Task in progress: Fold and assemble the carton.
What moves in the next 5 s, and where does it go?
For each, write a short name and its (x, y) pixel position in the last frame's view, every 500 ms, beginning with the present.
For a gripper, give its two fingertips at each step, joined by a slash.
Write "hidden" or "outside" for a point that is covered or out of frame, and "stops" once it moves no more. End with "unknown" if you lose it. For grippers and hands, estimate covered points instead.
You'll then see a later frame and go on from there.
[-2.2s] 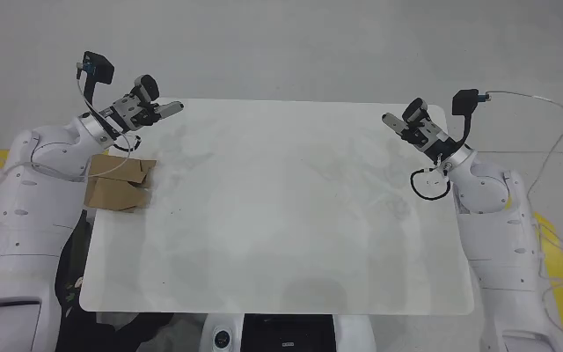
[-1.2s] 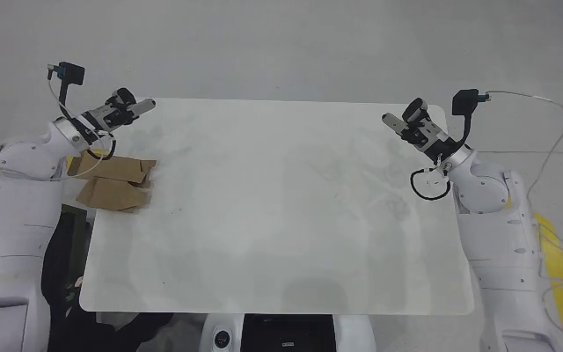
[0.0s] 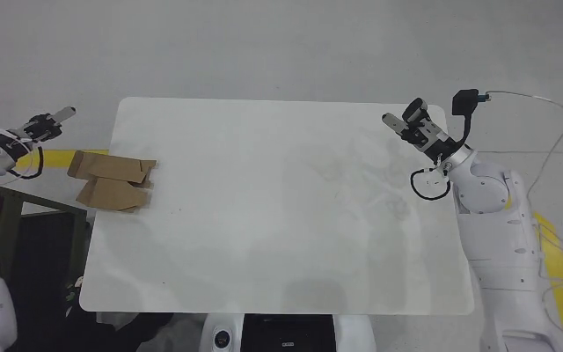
brown cardboard carton: (114, 180) (114, 180) (114, 180) (117, 172) (119, 138) (140, 98) (187, 76) (226, 84) (251, 107) (275, 130) (276, 137)
robot's left gripper: (53, 122)/(72, 108) (45, 150)/(74, 135) (62, 167)/(90, 156) (82, 160)/(83, 159) (65, 116)/(65, 116) (88, 62)/(88, 62) (140, 41)/(140, 41) (196, 39)/(196, 38) (227, 70)/(227, 70) (245, 89)/(245, 89) (248, 97)/(248, 97)
robot's right gripper: (382, 119)/(405, 102) (382, 119)/(405, 102) (382, 119)/(405, 102) (382, 119)/(405, 102) (382, 119)/(405, 102) (382, 119)/(405, 102) (382, 119)/(405, 102) (382, 119)/(405, 102) (382, 119)/(405, 102) (353, 138)/(360, 126) (318, 151)/(318, 137)

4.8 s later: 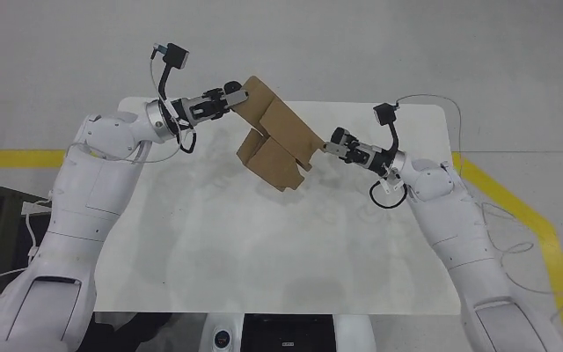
brown cardboard carton: (276, 135) (276, 140) (273, 139) (280, 120) (281, 104) (279, 99) (273, 100) (267, 100) (263, 97) (261, 96) (265, 114)
robot's left gripper: (249, 94)/(249, 94) (248, 99)/(248, 99) (246, 98)/(246, 98) (211, 76)/(209, 73) (221, 103)/(220, 107) (227, 111)/(230, 119) (223, 111)/(228, 117) (236, 126)/(243, 130) (242, 124)/(245, 121) (248, 121)/(248, 121) (243, 130)/(243, 130)
robot's right gripper: (326, 148)/(328, 135) (310, 156)/(308, 143) (295, 152)/(295, 151) (310, 133)/(310, 133) (307, 114)/(307, 114) (302, 112)/(302, 112) (301, 112)/(301, 113) (291, 112)/(291, 112) (285, 110)/(285, 111) (285, 109)/(284, 113) (327, 108)/(316, 119)

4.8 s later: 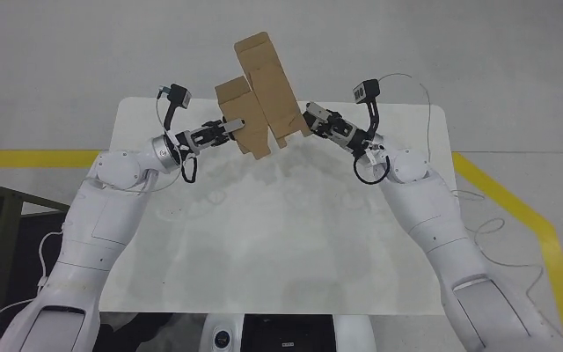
brown cardboard carton: (261, 96) (272, 142) (280, 178) (282, 173) (284, 167) (279, 143) (272, 124) (269, 124) (267, 122) (268, 144) (269, 166)
robot's left gripper: (245, 122)/(245, 122) (244, 158)/(244, 158) (256, 191)/(256, 191) (256, 192)/(256, 192) (252, 176)/(251, 177) (237, 136)/(228, 124) (238, 135)/(228, 119) (243, 130)/(239, 120) (240, 123)/(240, 123) (230, 127)/(229, 127) (237, 157)/(237, 157)
robot's right gripper: (310, 106)/(301, 116) (328, 130)/(318, 138) (307, 159)/(300, 158) (297, 166)/(294, 166) (300, 158)/(300, 158) (298, 121)/(298, 121) (290, 113)/(290, 113) (290, 111)/(290, 112) (291, 112)/(289, 115) (322, 138)/(307, 139) (334, 142)/(321, 152)

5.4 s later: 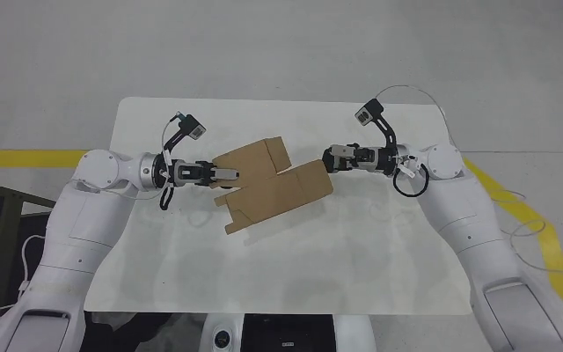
robot's left gripper: (240, 175)/(240, 175) (243, 176)/(243, 176) (244, 177)/(244, 177) (244, 178)/(244, 177) (243, 178)/(243, 178) (241, 177)/(236, 173) (235, 177)/(223, 170) (234, 174)/(223, 168) (232, 165)/(220, 156) (237, 165)/(226, 153) (238, 163)/(232, 150)
robot's right gripper: (332, 150)/(319, 160) (319, 172)/(306, 181) (312, 182)/(298, 190) (302, 184)/(295, 189) (294, 191)/(294, 191) (295, 186)/(295, 186) (300, 181)/(300, 181) (297, 184)/(297, 184) (295, 187)/(295, 187) stops

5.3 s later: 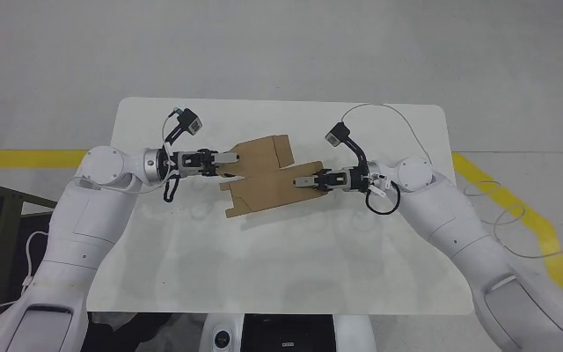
brown cardboard carton: (267, 175) (268, 176) (268, 174) (268, 171) (262, 174) (260, 177) (263, 180) (267, 182) (270, 184) stops
robot's left gripper: (239, 165)/(237, 156) (239, 163)/(239, 158) (240, 161)/(240, 160) (239, 159)/(239, 159) (241, 159)/(241, 159) (243, 163)/(243, 163) (245, 170)/(245, 170) (249, 174)/(249, 174) (248, 174)/(248, 174) (250, 176)/(250, 176) (248, 174)/(245, 174)
robot's right gripper: (293, 183)/(293, 183) (293, 183)/(293, 183) (293, 182)/(293, 182) (294, 182)/(294, 182) (321, 147)/(314, 148) (292, 173)/(285, 174) (287, 171)/(283, 171) (280, 173)/(276, 174) (277, 171)/(274, 173) (270, 176)/(270, 176) (270, 177)/(270, 177)

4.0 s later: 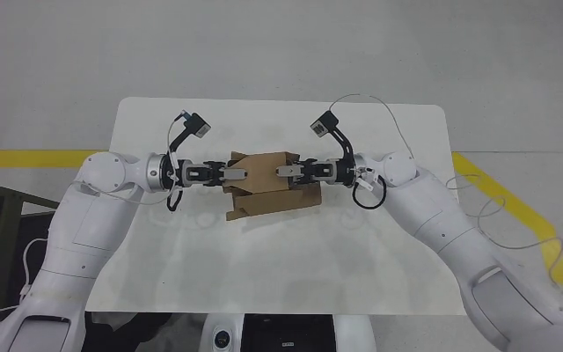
brown cardboard carton: (270, 184) (272, 184) (274, 185) (273, 185) (272, 186) (272, 185) (276, 180) (273, 190) (268, 198) (274, 179) (280, 160)
robot's left gripper: (248, 174)/(248, 174) (250, 176)/(250, 176) (248, 174)/(245, 174) (246, 177)/(227, 169) (254, 181)/(234, 173) (260, 179)/(254, 186) (245, 162)/(234, 165) (244, 156)/(238, 152) (251, 163)/(242, 163) (243, 152)/(238, 156) (250, 161)/(245, 168)
robot's right gripper: (277, 171)/(274, 173) (270, 176)/(270, 176) (270, 177)/(270, 177) (268, 177)/(268, 177) (263, 178)/(263, 178) (262, 180)/(262, 180) (271, 172)/(271, 172) (267, 185)/(267, 185) (261, 190)/(261, 190) (271, 174)/(271, 174) (278, 153)/(278, 153)

